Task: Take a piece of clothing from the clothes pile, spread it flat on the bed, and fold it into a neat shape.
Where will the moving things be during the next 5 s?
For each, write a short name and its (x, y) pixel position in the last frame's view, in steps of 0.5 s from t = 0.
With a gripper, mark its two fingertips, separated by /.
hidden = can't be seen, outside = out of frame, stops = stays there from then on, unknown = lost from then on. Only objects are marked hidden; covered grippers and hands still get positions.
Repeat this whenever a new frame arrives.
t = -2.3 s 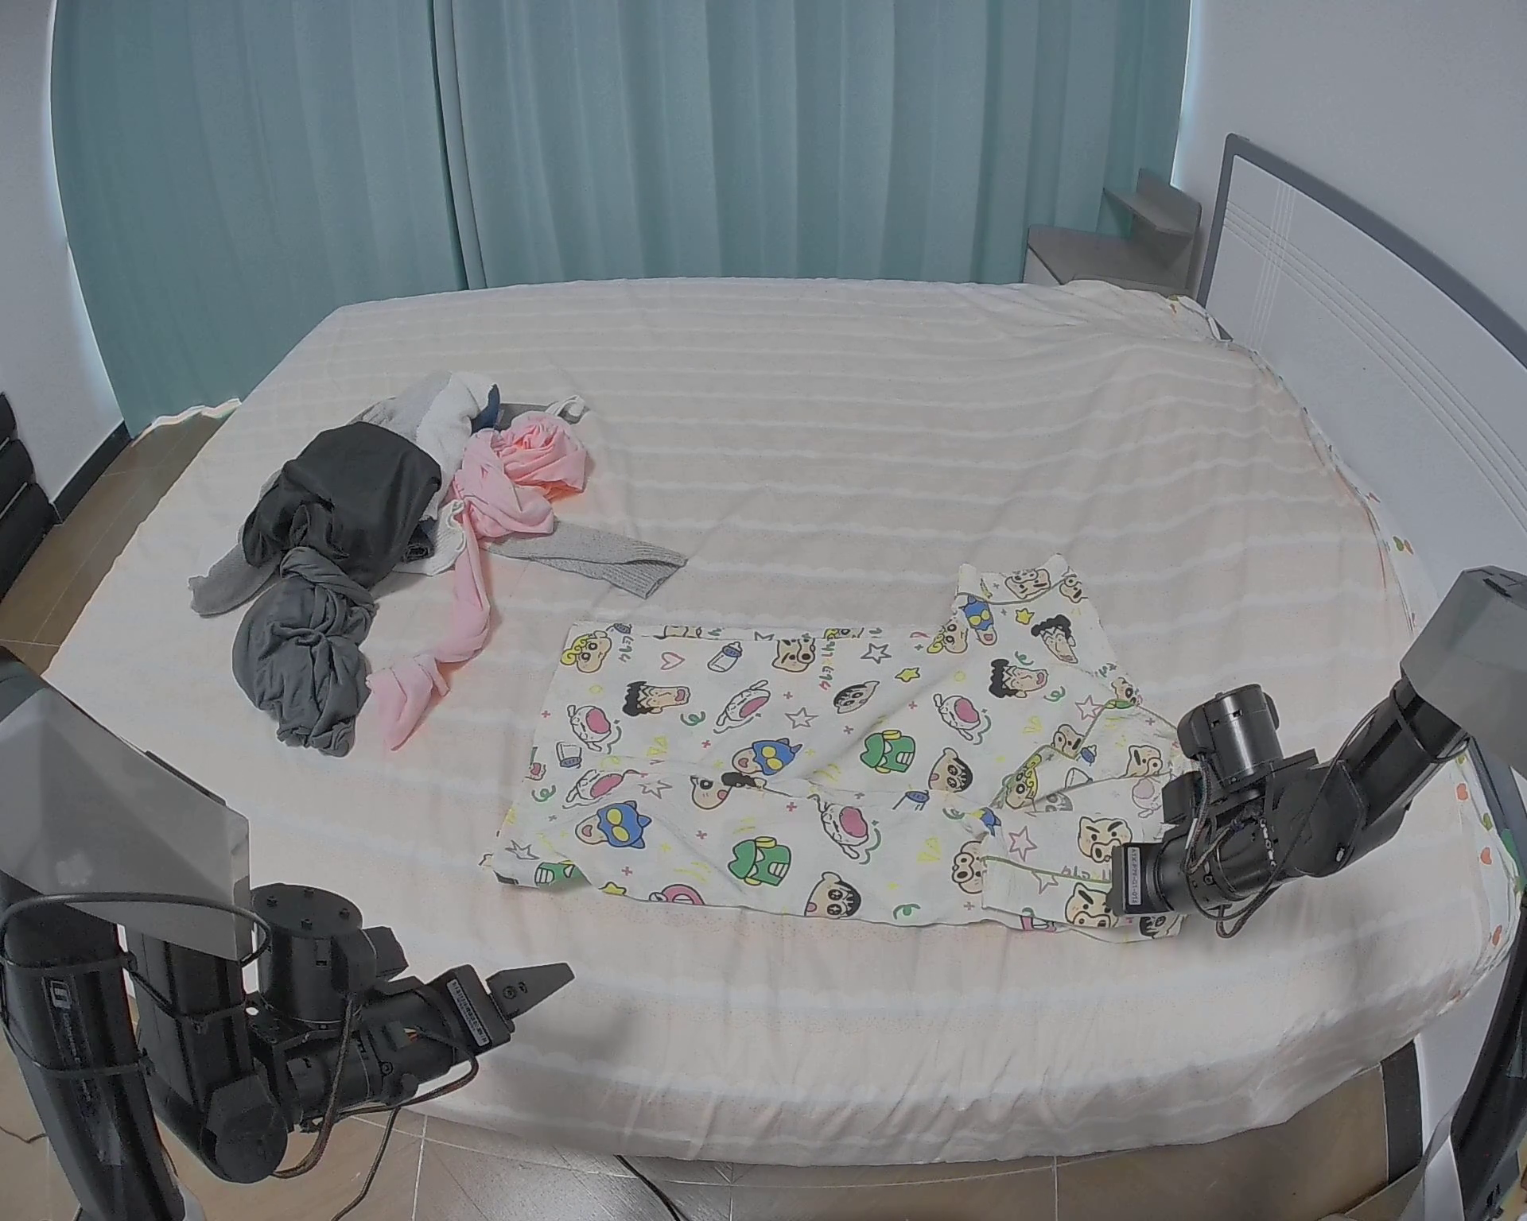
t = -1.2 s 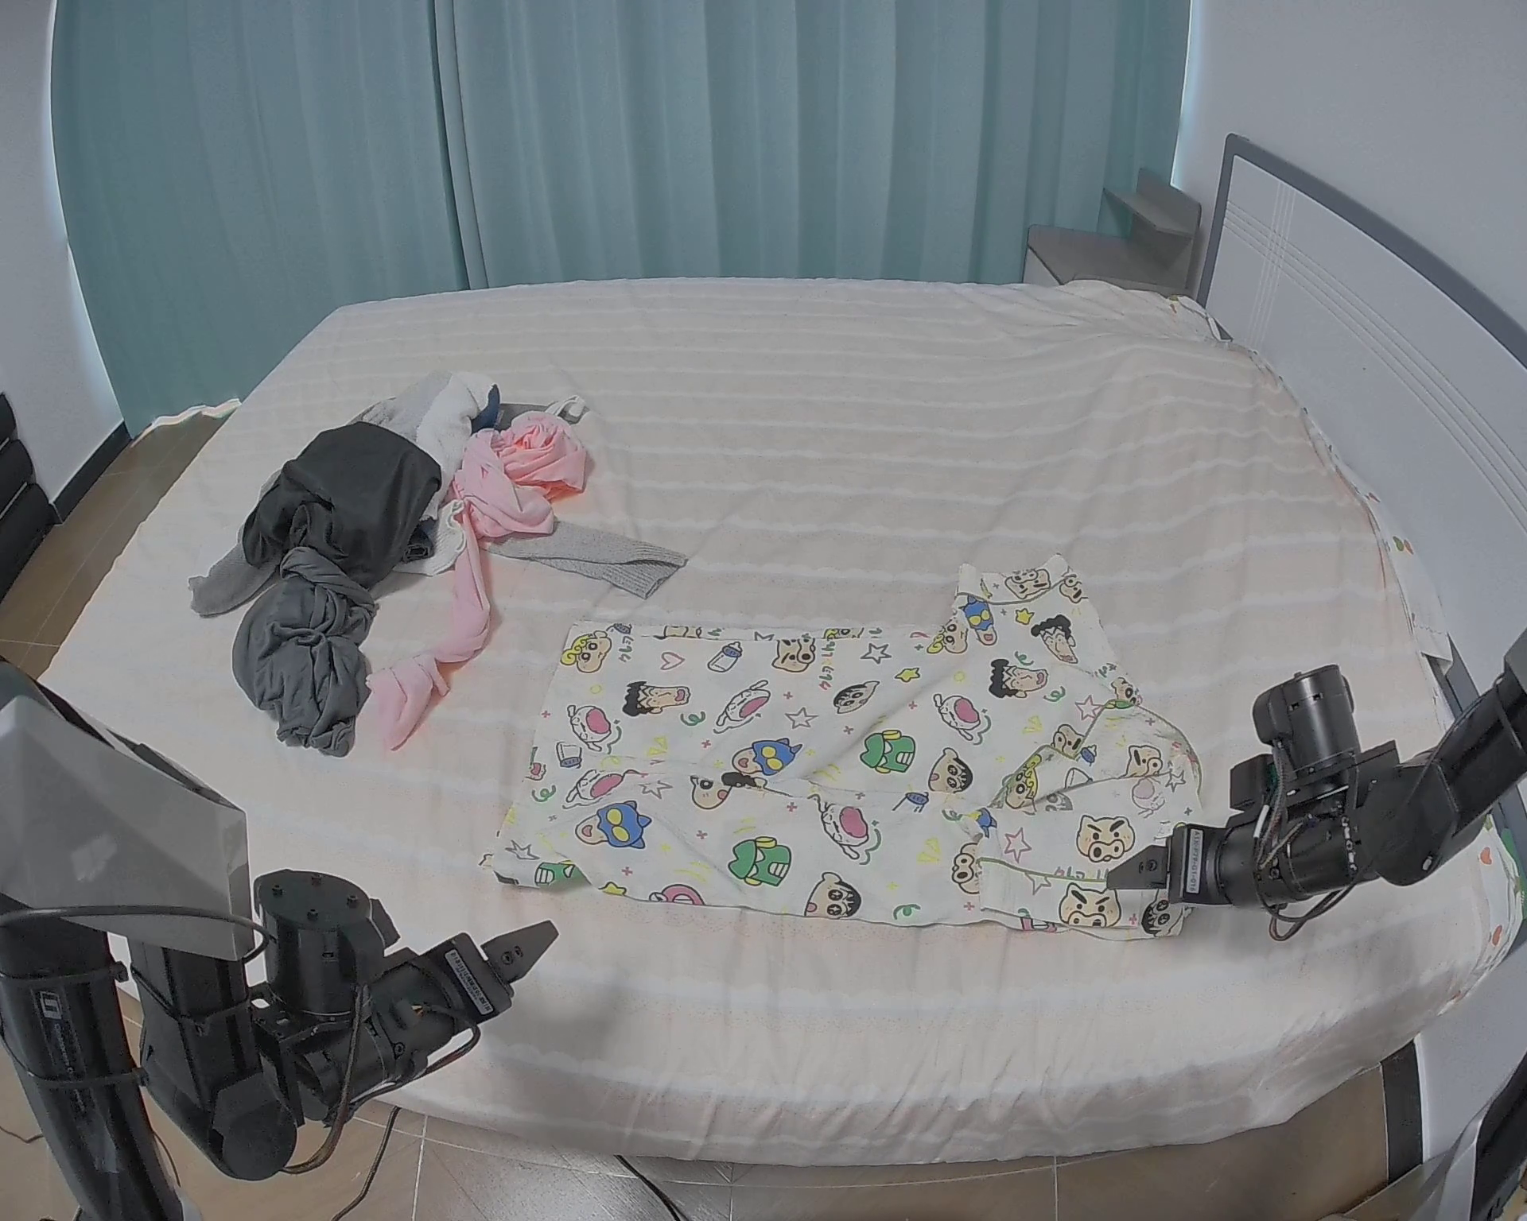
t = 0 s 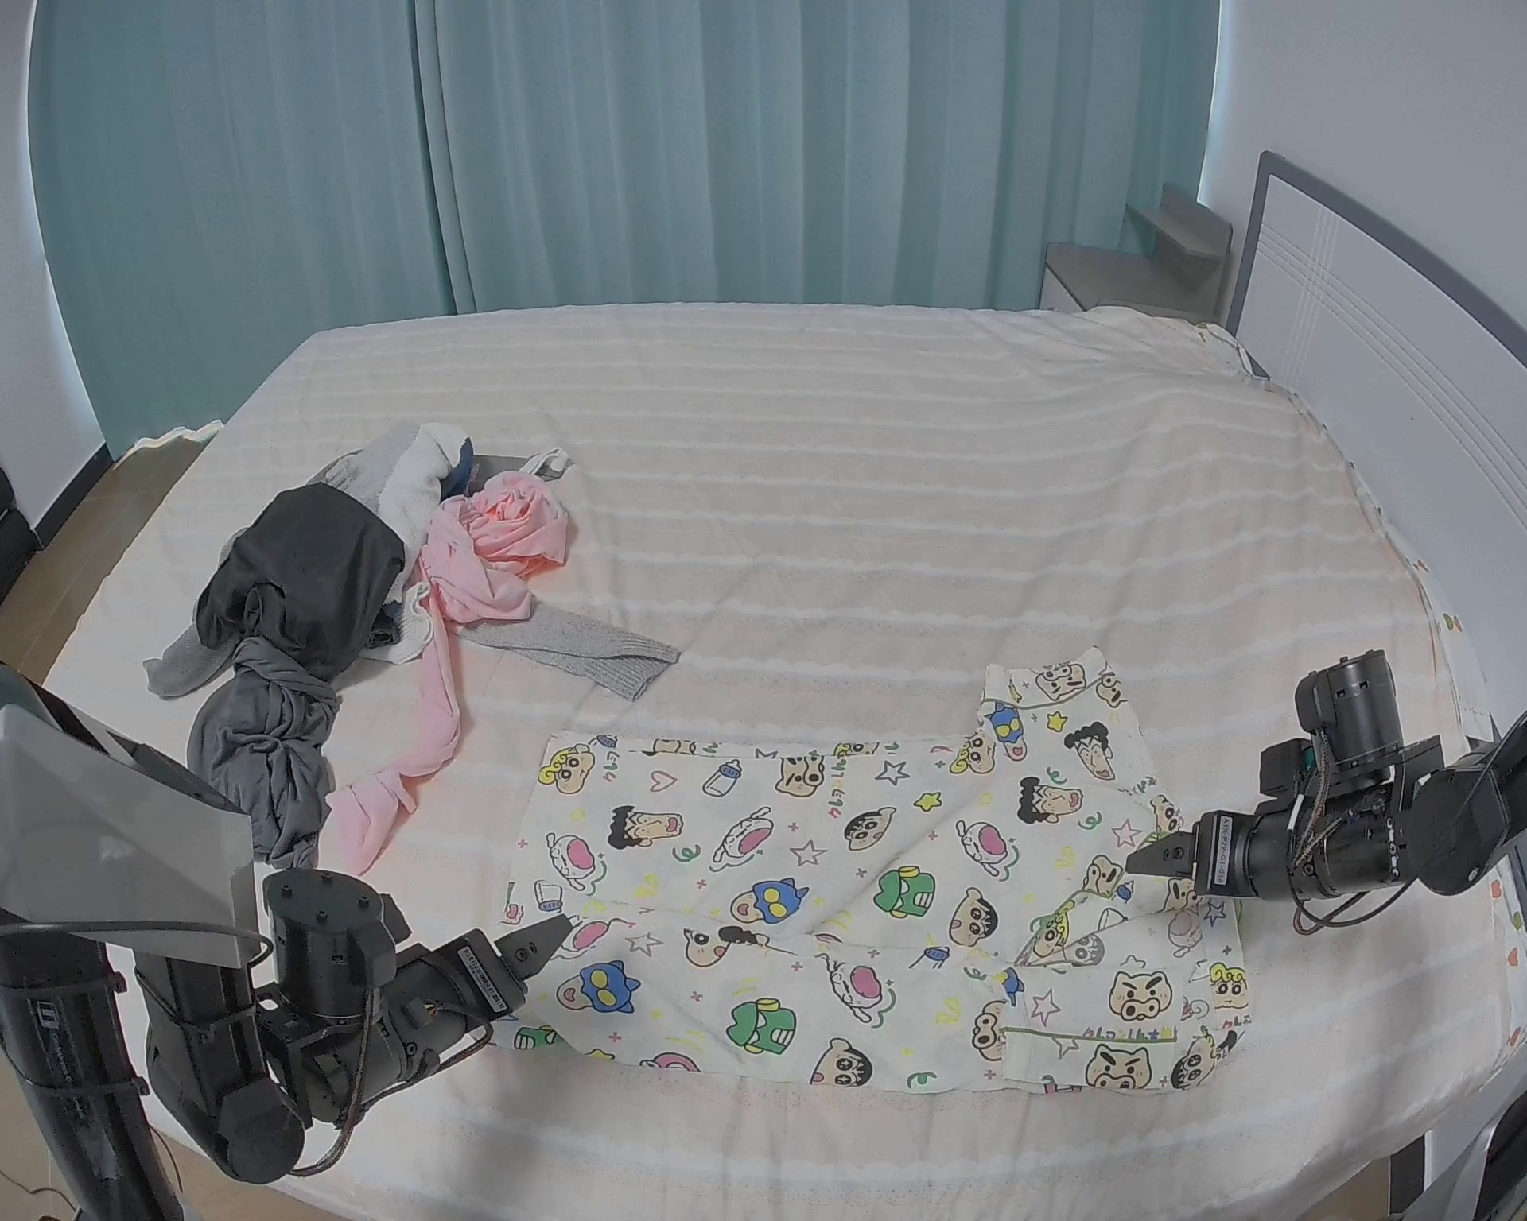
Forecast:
white cartoon-print shirt: (880, 911) (878, 921) (878, 921) (878, 923) (878, 939) stops
robot's left gripper: (472, 965)/(558, 920) (457, 871)/(546, 834) (456, 819)/(551, 786) (470, 854)/(569, 826) (477, 841)/(574, 812) (457, 803)/(551, 789) (479, 770)/(565, 759) (502, 765)/(582, 754) (530, 783)/(611, 774) (551, 783)/(626, 769) (583, 762)/(586, 761)
robot's right gripper: (1130, 850)/(1223, 862) (1135, 821)/(1227, 835) (1141, 816)/(1232, 831) (1138, 835)/(1228, 848) (1136, 840)/(1226, 853) (1135, 838)/(1225, 849) (1140, 824)/(1228, 836) (1146, 812)/(1235, 826) (1145, 814)/(1234, 827) (1131, 819)/(1221, 830) (1112, 762)/(1201, 774)

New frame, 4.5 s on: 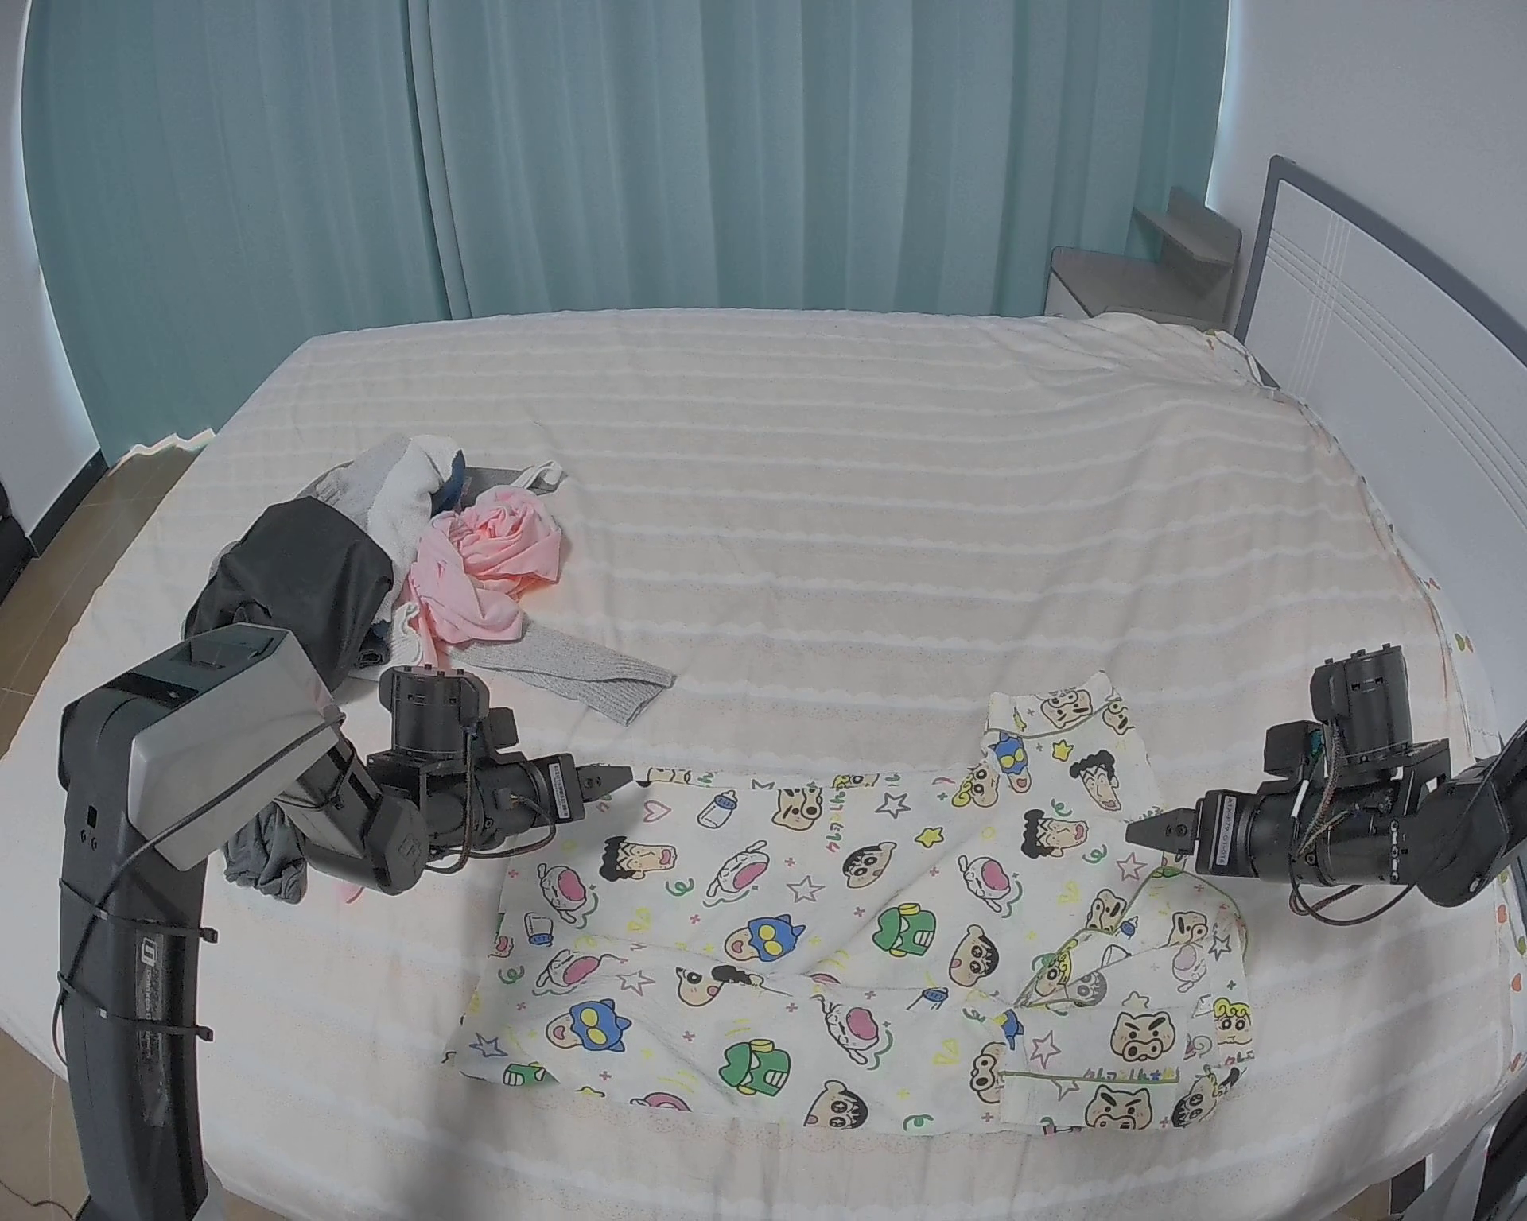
white cartoon-print shirt: (873, 944) (871, 940) (861, 930) (861, 930) (861, 930) (859, 921) (853, 911) stops
robot's left gripper: (554, 782)/(623, 769) (581, 761)/(584, 760) (552, 727)/(556, 726) (554, 723)/(557, 722) (554, 723)/(558, 722) (543, 699)/(547, 698) (536, 664)/(540, 663) (536, 674)/(539, 673) (537, 687)/(541, 687) stops
robot's right gripper: (1130, 818)/(1221, 829) (1110, 759)/(1198, 771) (1089, 733)/(1169, 740) (1066, 720)/(1142, 729) (1090, 713)/(1094, 714) (1094, 675)/(1098, 676) (1105, 652)/(1109, 652) (1099, 693)/(1109, 695) (1063, 696)/(1134, 716) (1041, 725)/(1084, 734) (1064, 689)/(1067, 690)

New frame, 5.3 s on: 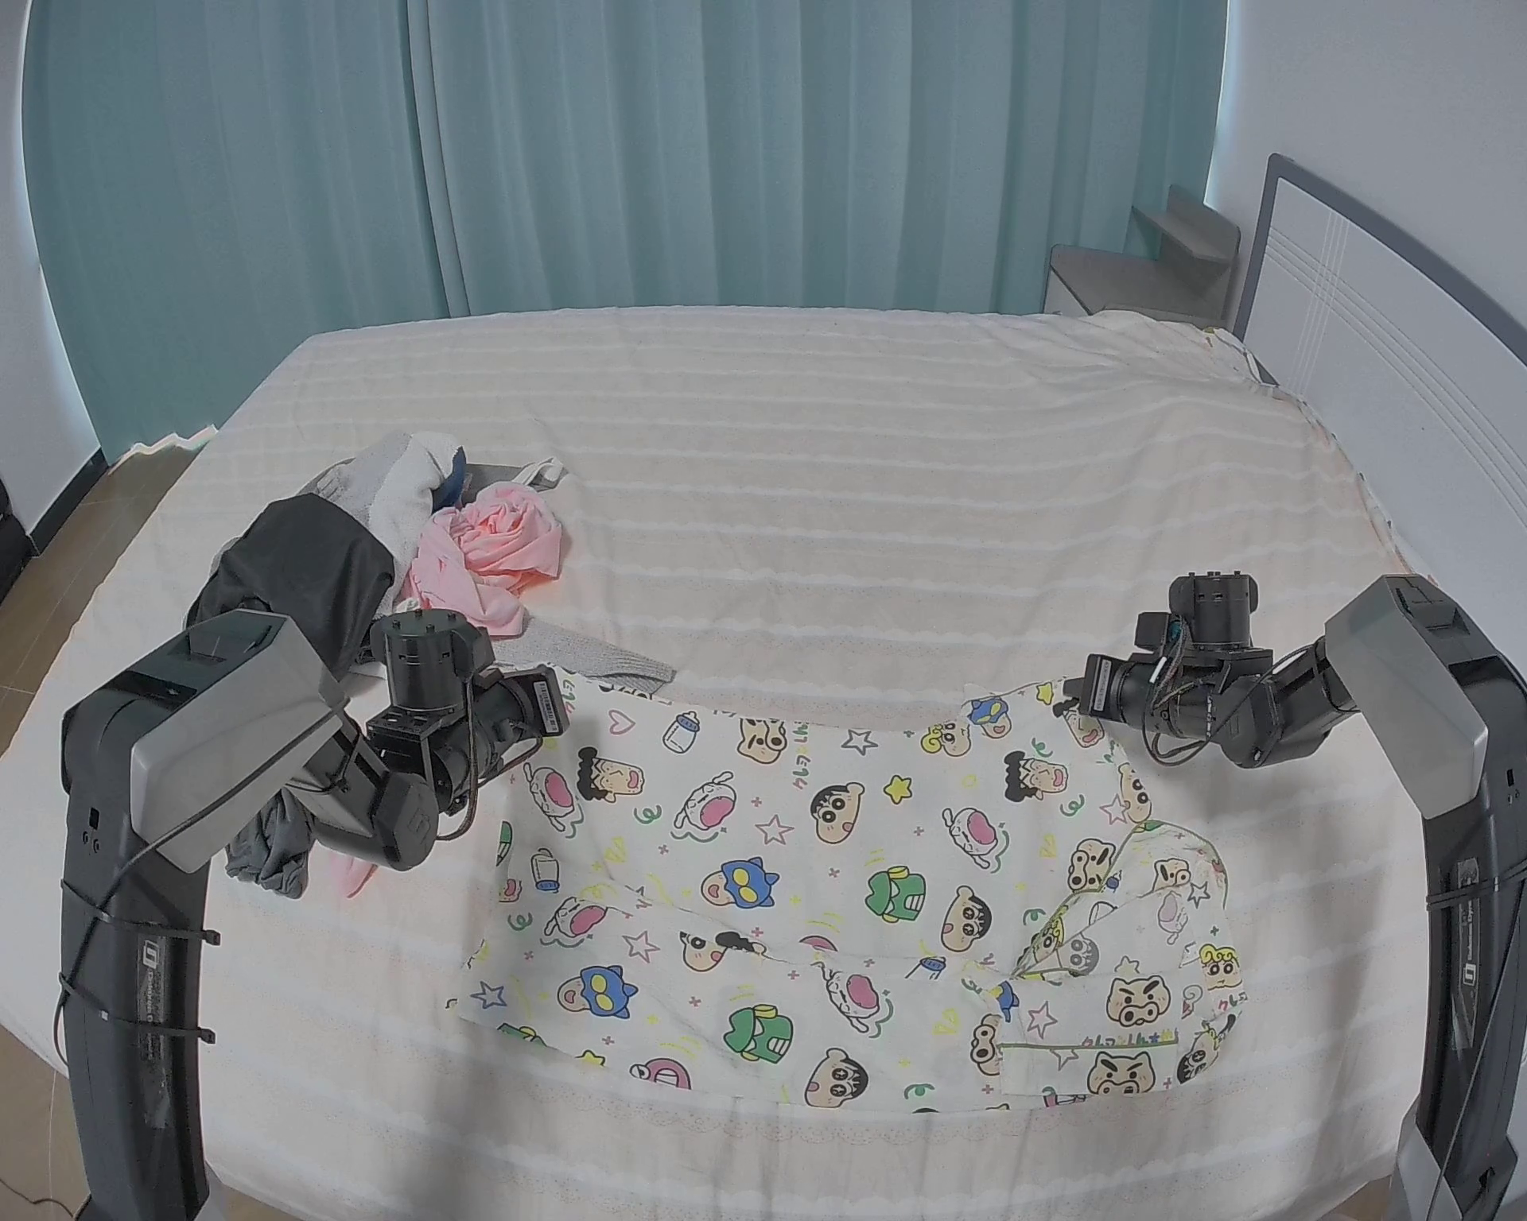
white cartoon-print shirt: (852, 901) (852, 889) (852, 899) (853, 924) (855, 946) (856, 958) stops
robot's left gripper: (530, 667)/(534, 666) (525, 664)/(529, 663) (513, 695)/(517, 695) (512, 738)/(516, 738) (523, 797)/(527, 798) (531, 828)/(536, 828) (516, 847)/(554, 850) (477, 812)/(578, 819) (458, 839)/(550, 820) (449, 853)/(511, 791) (446, 875)/(507, 814)
robot's right gripper: (1067, 672)/(1070, 673) (1075, 662)/(1078, 663) (1094, 694)/(1097, 695) (1116, 768)/(1119, 768) (1124, 851)/(1127, 850) (1125, 903)/(1128, 902) (1099, 930)/(1151, 904) (1122, 909)/(1191, 882) (1170, 842)/(1238, 831) (1116, 852)/(1189, 823) (1084, 871)/(1157, 837)

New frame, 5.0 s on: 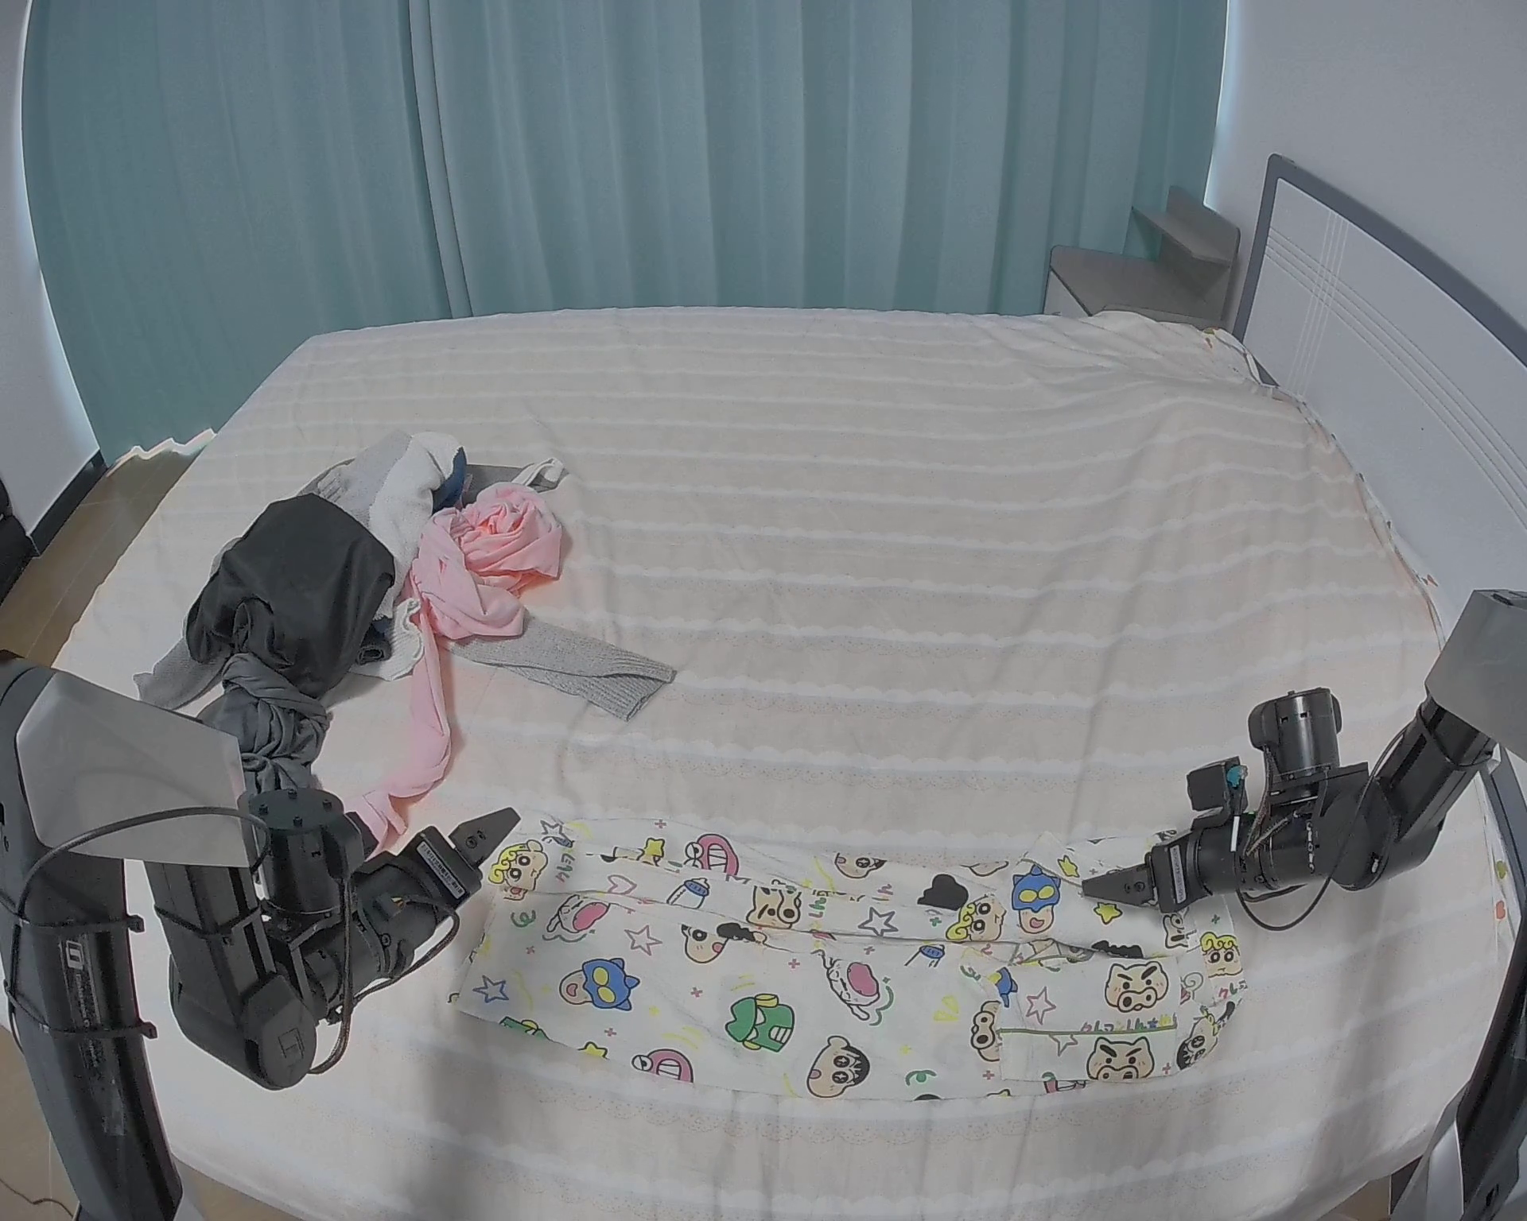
robot's right gripper: (1084, 871)/(1157, 837) (1062, 879)/(1136, 839) (1067, 884)/(1139, 850) (1100, 880)/(1104, 878) (1083, 861)/(1087, 859) (1068, 854)/(1072, 851) (1040, 844)/(1116, 798) (1090, 847)/(1166, 831) (1087, 867)/(1161, 854) (1124, 860)/(1129, 859) (1131, 833)/(1134, 832)

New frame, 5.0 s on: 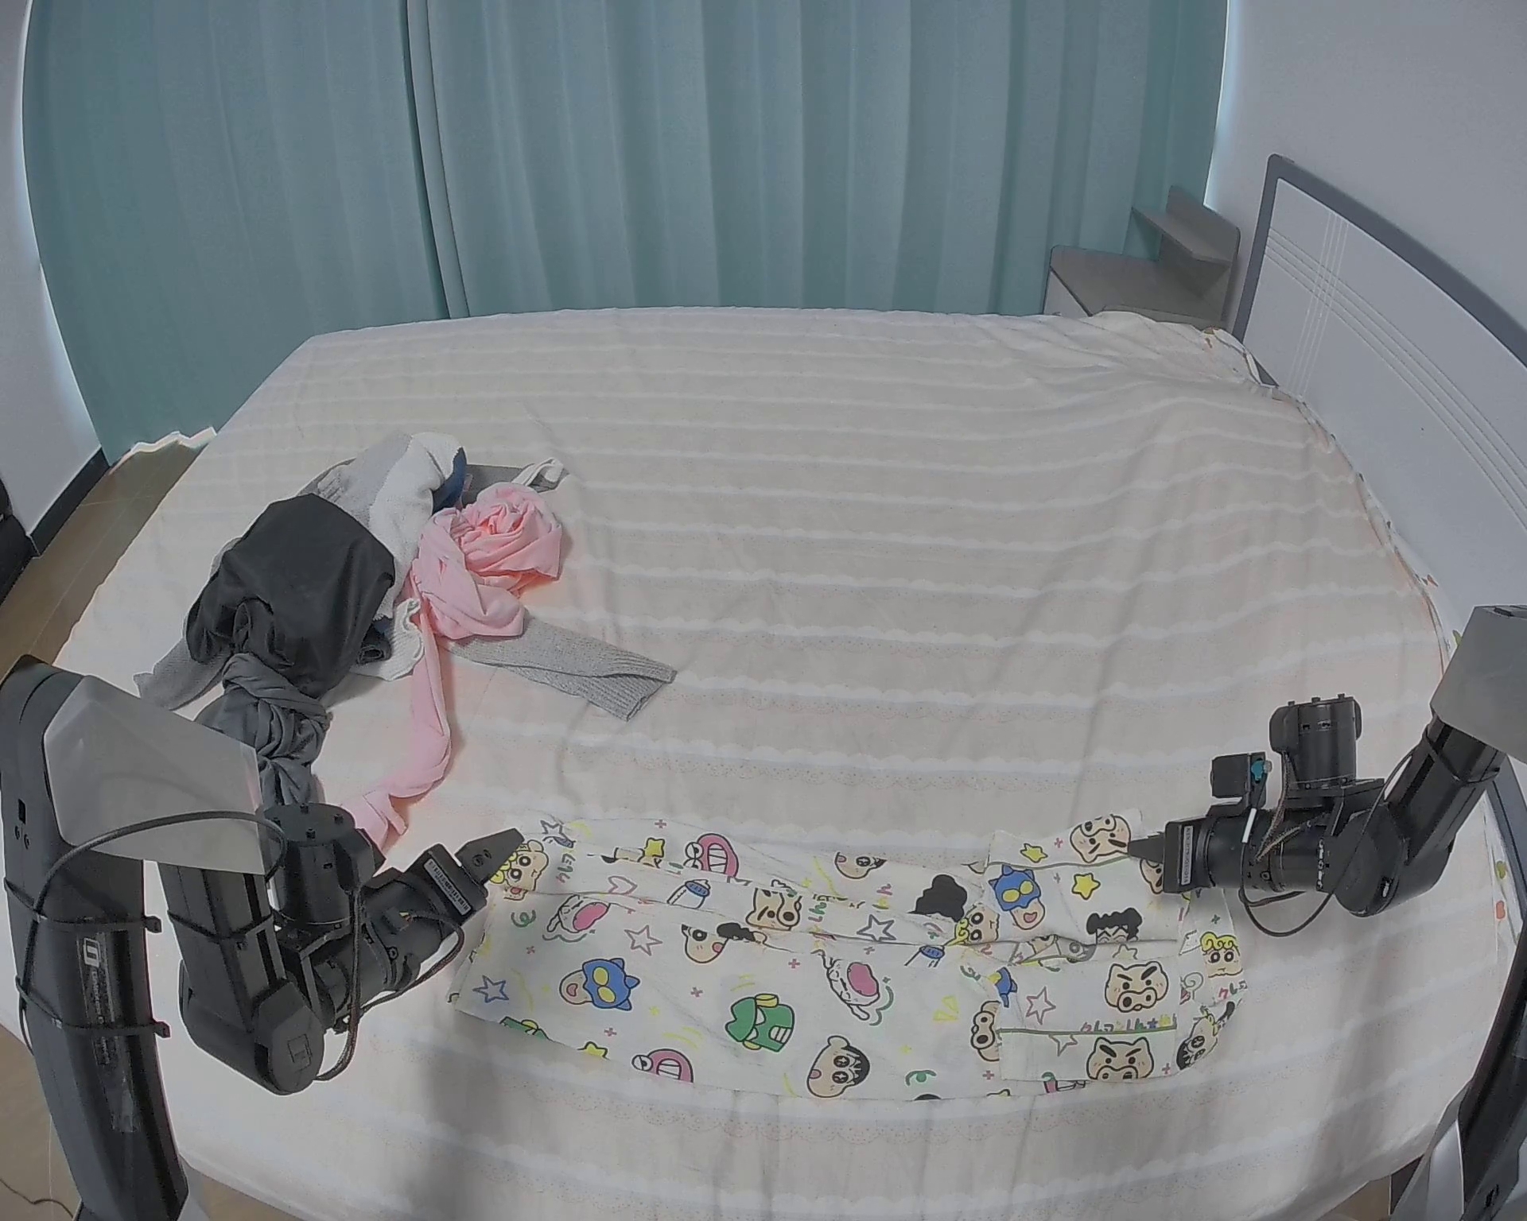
white cartoon-print shirt: (859, 961) (861, 959) (861, 961) (861, 961) (859, 894) (856, 875) stops
robot's left gripper: (449, 894)/(512, 834) (449, 894)/(511, 834) (449, 894)/(512, 836) (450, 893)/(525, 844) (450, 881)/(537, 847) (442, 842)/(537, 836) (475, 750)/(564, 747) (491, 775)/(578, 773) (510, 783)/(595, 781) (535, 789)/(621, 789) (580, 800)/(593, 800)
robot's right gripper: (1131, 833)/(1134, 832) (1149, 825)/(1152, 825) (1116, 838)/(1187, 826) (1155, 849)/(1236, 847) (1190, 819)/(1279, 816) (1174, 834)/(1268, 828) (1150, 861)/(1244, 852) (1141, 889)/(1235, 878) (1133, 909)/(1228, 894) stops

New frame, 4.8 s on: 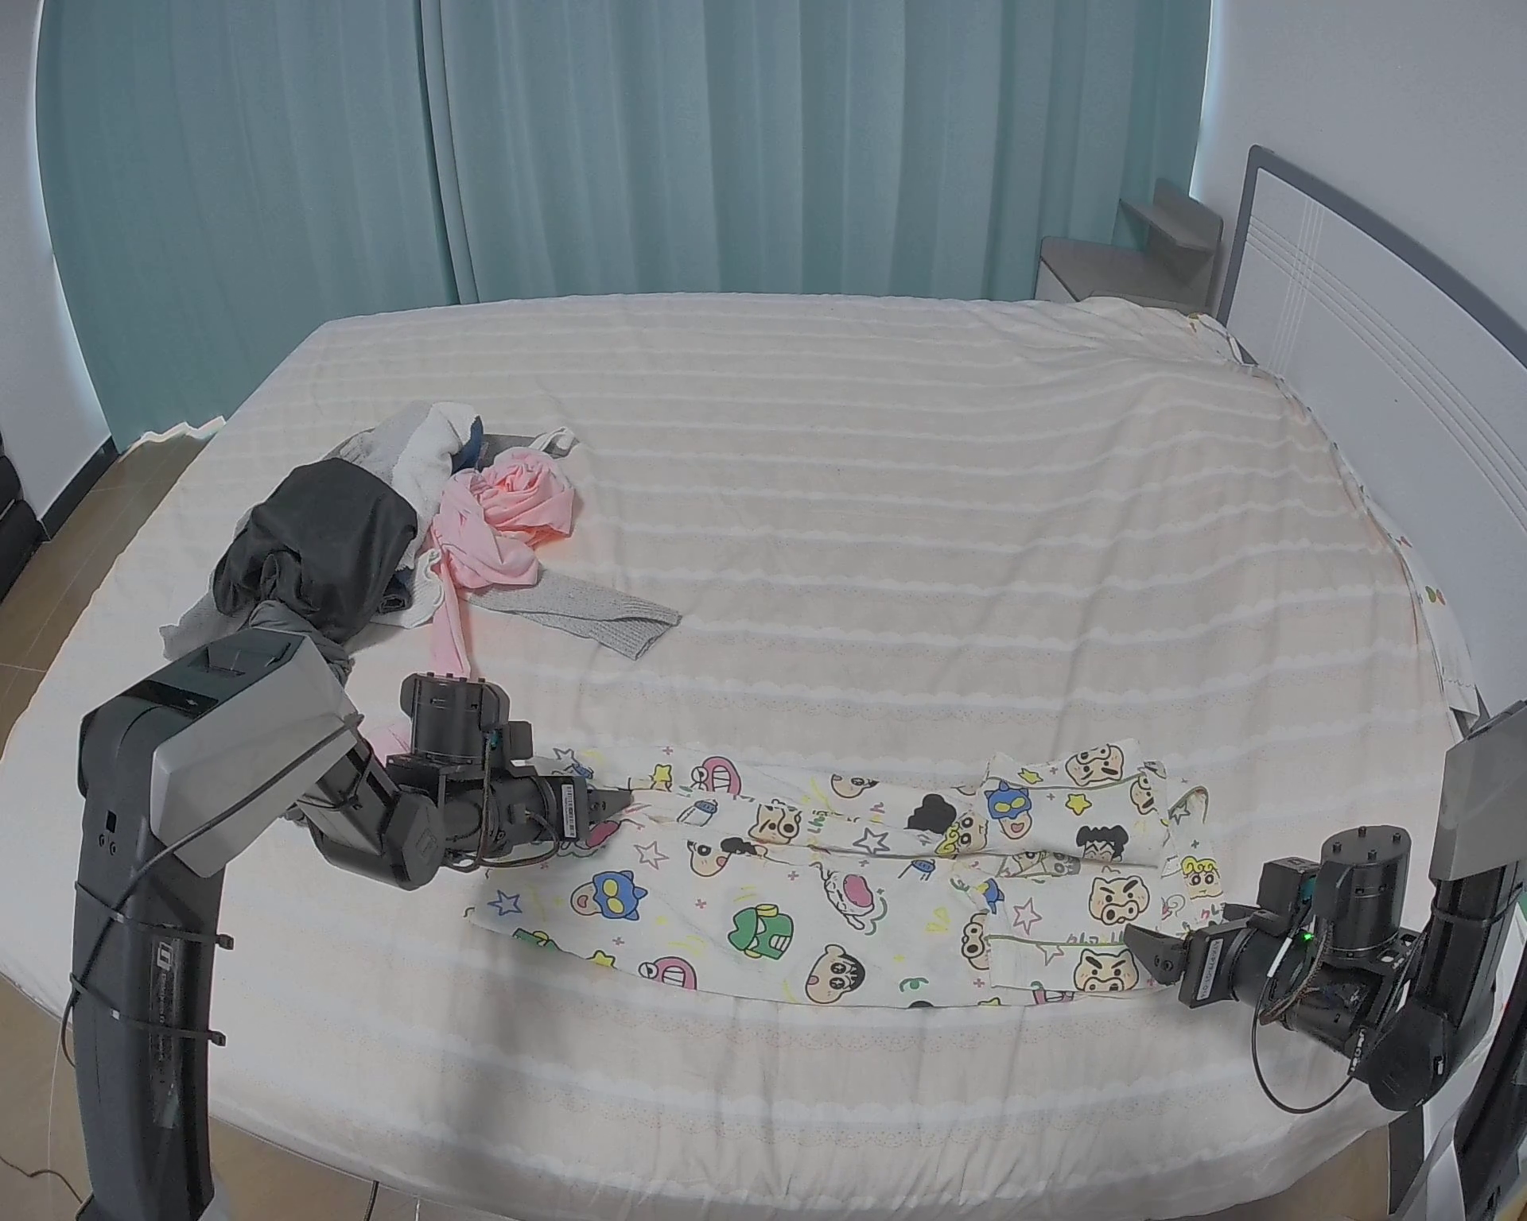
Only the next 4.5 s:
white cartoon-print shirt: (856, 875) (850, 873) (837, 868) (793, 856) (716, 845) (641, 836) (687, 831) (733, 825) (773, 811) (794, 818)
robot's left gripper: (550, 793)/(622, 794) (575, 804)/(581, 804) (546, 775)/(552, 775) (490, 759)/(495, 758) (398, 752)/(402, 751) (305, 735)/(309, 734) (411, 693)/(415, 691) (639, 637)/(646, 636) (795, 614)/(803, 614) (857, 644)/(866, 644)

